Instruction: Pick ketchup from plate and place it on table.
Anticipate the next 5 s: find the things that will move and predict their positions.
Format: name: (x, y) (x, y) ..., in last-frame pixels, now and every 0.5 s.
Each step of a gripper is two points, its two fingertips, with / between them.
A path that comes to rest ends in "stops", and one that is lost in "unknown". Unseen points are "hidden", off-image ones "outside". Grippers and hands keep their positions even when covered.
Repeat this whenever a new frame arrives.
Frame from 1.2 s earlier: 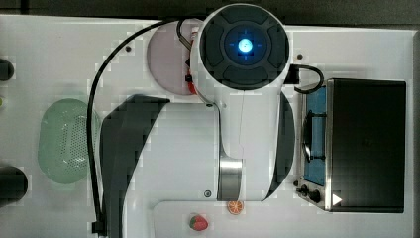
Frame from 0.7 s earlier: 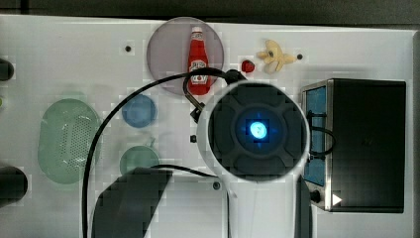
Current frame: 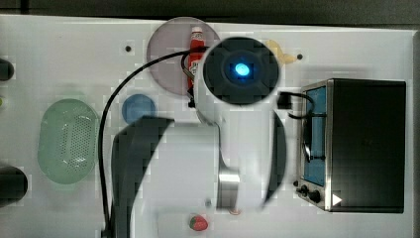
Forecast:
red ketchup bottle: (198, 63) hidden (198, 63) (198, 63) (198, 63) hidden hidden hidden (204, 57) hidden (230, 114)
gripper: (235, 131)/(204, 103) (224, 110)/(194, 91) (226, 88)/(195, 78) (222, 82)/(192, 76) (218, 74)/(192, 69) (213, 67)/(187, 64) (208, 64)/(190, 62) (209, 65)/(191, 63) (220, 68)/(197, 64) (250, 88)/(222, 80) (238, 129)/(217, 123)

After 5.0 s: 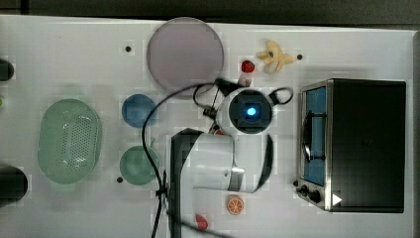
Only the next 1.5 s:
gripper: (239, 125)/(219, 118) (231, 155)/(213, 149) (237, 135)/(211, 127) (235, 105)/(203, 93)

